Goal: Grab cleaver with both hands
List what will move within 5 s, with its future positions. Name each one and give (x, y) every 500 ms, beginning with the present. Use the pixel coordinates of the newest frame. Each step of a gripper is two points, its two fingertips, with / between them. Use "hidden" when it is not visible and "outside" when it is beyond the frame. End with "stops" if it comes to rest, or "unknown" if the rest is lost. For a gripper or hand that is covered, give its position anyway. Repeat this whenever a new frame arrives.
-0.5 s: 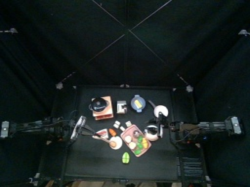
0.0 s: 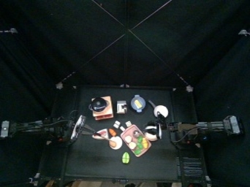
toy cleaver with wooden handle: (103, 137) (109, 135) (115, 133) (116, 134) (116, 135) (116, 136) (118, 139) (121, 142) (123, 144) (124, 146) (125, 148)
robot's left gripper: (95, 131)/(92, 137) (101, 130)/(99, 136) (102, 128)/(101, 134) (104, 129)/(103, 135) (105, 129)/(103, 135) (105, 129)/(103, 135) (109, 136)/(107, 142) (114, 142)/(112, 147) (112, 140)/(109, 150) (116, 143)/(113, 152) (117, 143)/(115, 152)
robot's right gripper: (144, 132)/(145, 125) (136, 134)/(136, 127) (133, 137)/(134, 129) (124, 142)/(124, 134) (120, 142)/(121, 134) (120, 139)/(121, 137) (125, 141)/(125, 141) (129, 146)/(129, 145) (132, 149)/(132, 148) stops

